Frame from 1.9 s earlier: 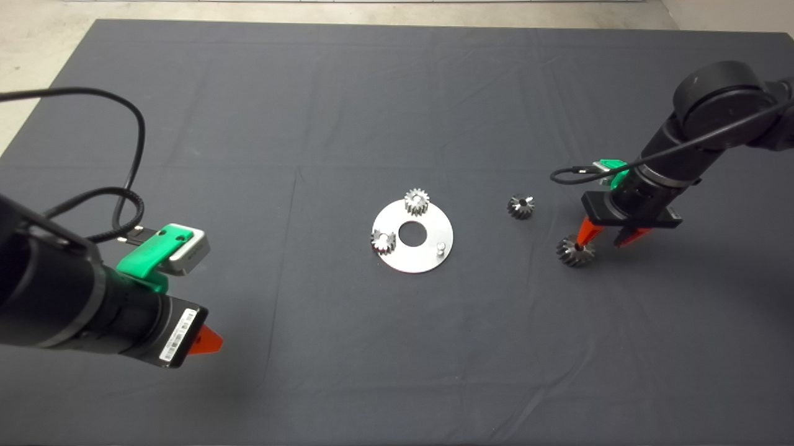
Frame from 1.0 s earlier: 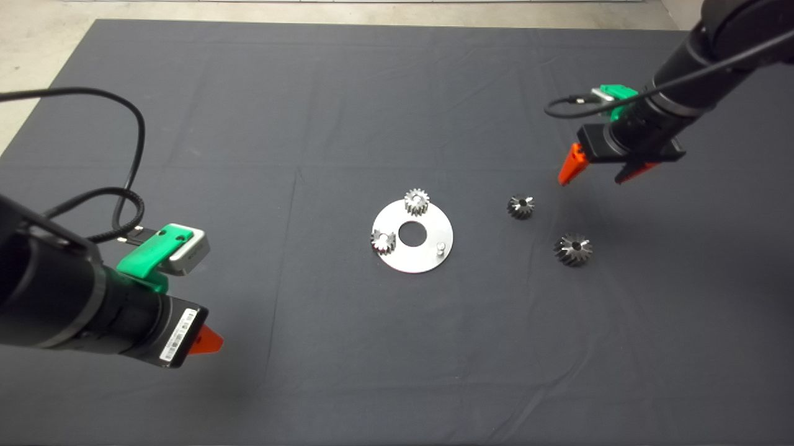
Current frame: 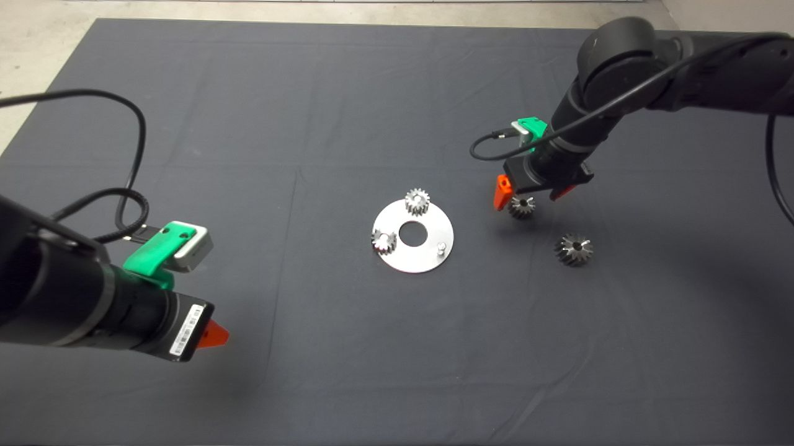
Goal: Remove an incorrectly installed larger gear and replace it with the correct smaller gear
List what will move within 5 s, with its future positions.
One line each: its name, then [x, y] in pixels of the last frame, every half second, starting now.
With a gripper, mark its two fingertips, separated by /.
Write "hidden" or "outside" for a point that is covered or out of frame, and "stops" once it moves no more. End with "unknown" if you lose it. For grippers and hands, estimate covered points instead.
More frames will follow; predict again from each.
robot's left gripper: [174, 323]/[221, 334] [189, 320]/[235, 331] [200, 321]/[245, 333] [203, 323]/[247, 335] [207, 326]/[251, 339] [213, 332]/[256, 345] [217, 332]/[260, 346] [217, 332]/[259, 345] [221, 332]/[263, 346] stops
robot's right gripper: [503, 206]/[552, 199] [512, 195]/[559, 188] [517, 209]/[563, 202] [518, 220]/[565, 216] [502, 223]/[547, 216] [499, 206]/[544, 201] [498, 206]/[540, 201] [499, 205]/[533, 201] [501, 203]/[532, 200] [503, 199]/[533, 196] [505, 206]/[534, 203]

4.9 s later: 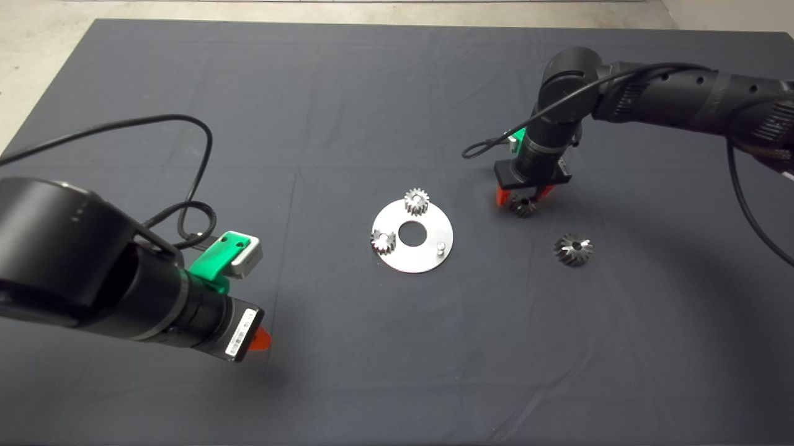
small metal bevel gear: [522, 206] [522, 206] [522, 204] [522, 202] [523, 176] [515, 136] [475, 157] [454, 197] [453, 242] [455, 243] [453, 233]
robot's left gripper: [222, 328]/[265, 340] [223, 328]/[265, 340] [224, 329]/[267, 341] [224, 329]/[267, 341] [226, 325]/[269, 336] [235, 328]/[276, 340] [236, 328]/[277, 340] [235, 332]/[278, 341] [236, 334]/[278, 344] stops
robot's right gripper: [504, 205]/[534, 202] [508, 206]/[533, 204] [511, 206]/[532, 204] [512, 206]/[531, 204] [513, 178]/[532, 176] [515, 128]/[536, 125] [458, 147]/[478, 143] [443, 227]/[461, 223] [446, 238]/[464, 234] [447, 241]/[465, 236] [445, 231]/[463, 225]

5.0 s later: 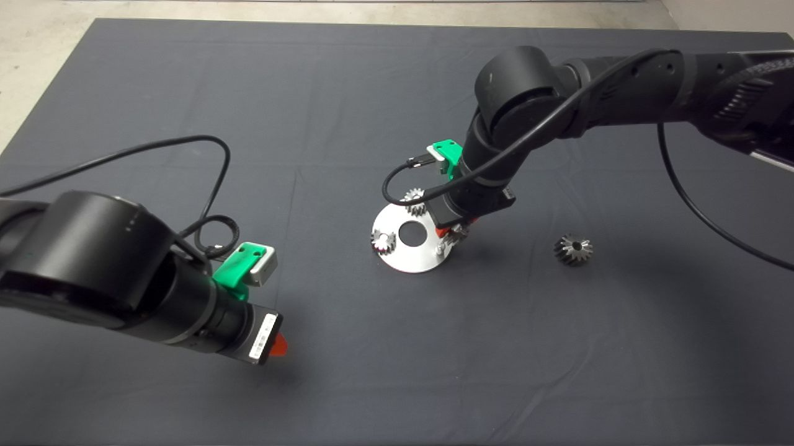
small metal bevel gear: [453, 233] [450, 230] [446, 226] [441, 225] [439, 230] [440, 234] [445, 234] [447, 233] [445, 241] stops
robot's right gripper: [445, 231]/[463, 225] [443, 229]/[461, 224] [440, 228]/[458, 223] [432, 224]/[450, 220] [432, 230]/[449, 226] [432, 234]/[450, 230] [437, 232]/[455, 229] [439, 232]/[457, 228] [436, 238]/[453, 234] stops

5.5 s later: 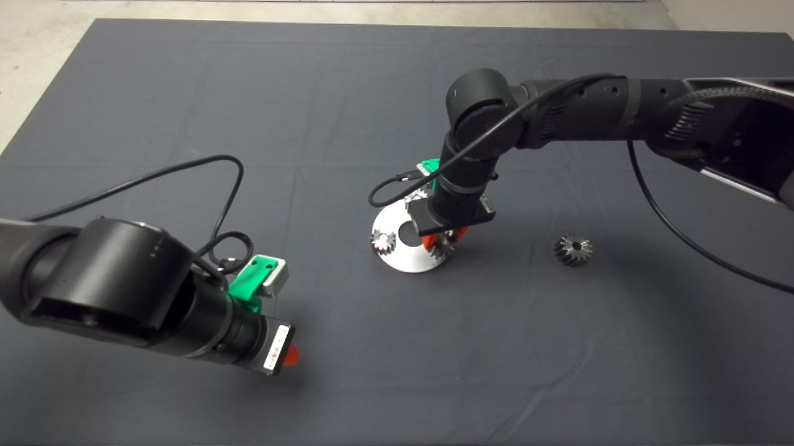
small metal bevel gear: [440, 248] [440, 248] [440, 247] [445, 231] [447, 223] [442, 226] [435, 228] [438, 233] [442, 239] [446, 244] [444, 246]
robot's left gripper: [252, 346]/[293, 355] [255, 351]/[295, 360] [255, 350]/[296, 359] [255, 350]/[296, 359] [256, 351]/[296, 360] [257, 354]/[298, 362] [258, 358]/[298, 367] stops
robot's right gripper: [433, 246]/[450, 242] [433, 246]/[450, 242] [433, 245]/[451, 241] [439, 226]/[457, 222] [441, 219]/[459, 216] [434, 224]/[451, 221] [428, 227]/[446, 225] [428, 232]/[446, 229] [439, 239]/[457, 236] [439, 243]/[457, 240] [434, 245]/[452, 242]

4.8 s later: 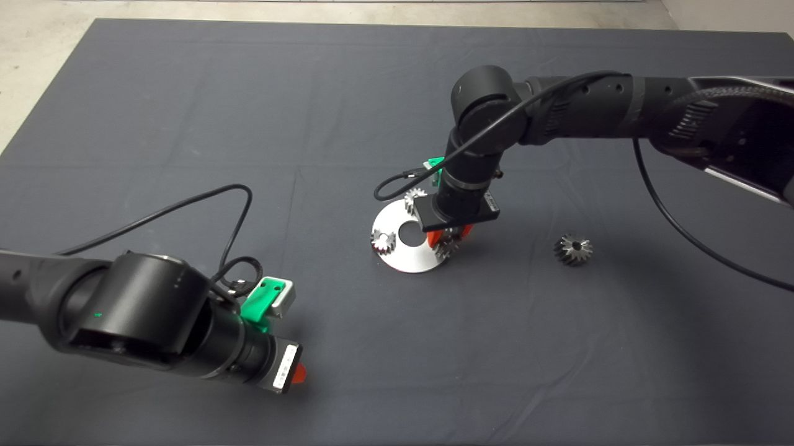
small metal bevel gear: [445, 245] [442, 246] [440, 252] [439, 257] [439, 261] [445, 259] [443, 262] [439, 258] [436, 244] stops
robot's left gripper: [260, 364]/[300, 373] [261, 363]/[301, 371] [265, 364]/[305, 373] [272, 365]/[311, 373] [273, 365]/[312, 373] [278, 379]/[316, 387] [279, 377]/[317, 385] stops
robot's right gripper: [437, 244]/[455, 241] [433, 245]/[451, 241] [433, 244]/[450, 241] [432, 243]/[450, 239] [430, 259]/[449, 254] [435, 255]/[454, 251] [434, 260]/[452, 256] [430, 258]/[447, 254] [428, 238]/[446, 233] stops

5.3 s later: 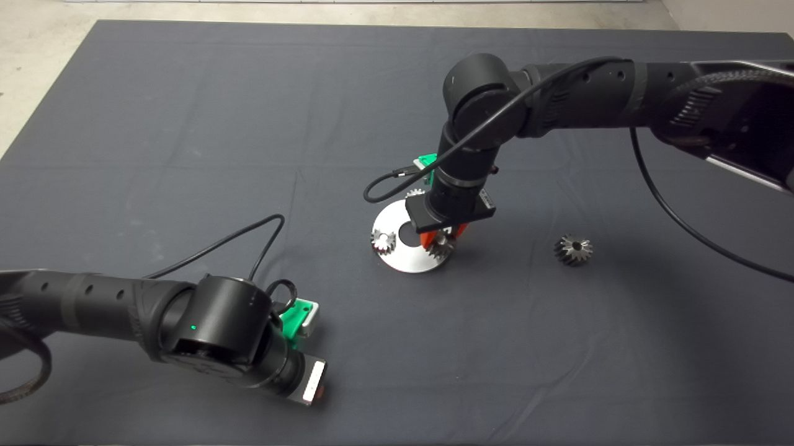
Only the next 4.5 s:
robot's right gripper: [431, 243]/[449, 239] [435, 240]/[452, 236] [435, 240]/[452, 236] [435, 243]/[452, 239] [434, 243]/[452, 240] [434, 246]/[450, 243] [433, 247]/[450, 243] [431, 248]/[449, 244] [427, 252]/[448, 247] [420, 258]/[447, 250]

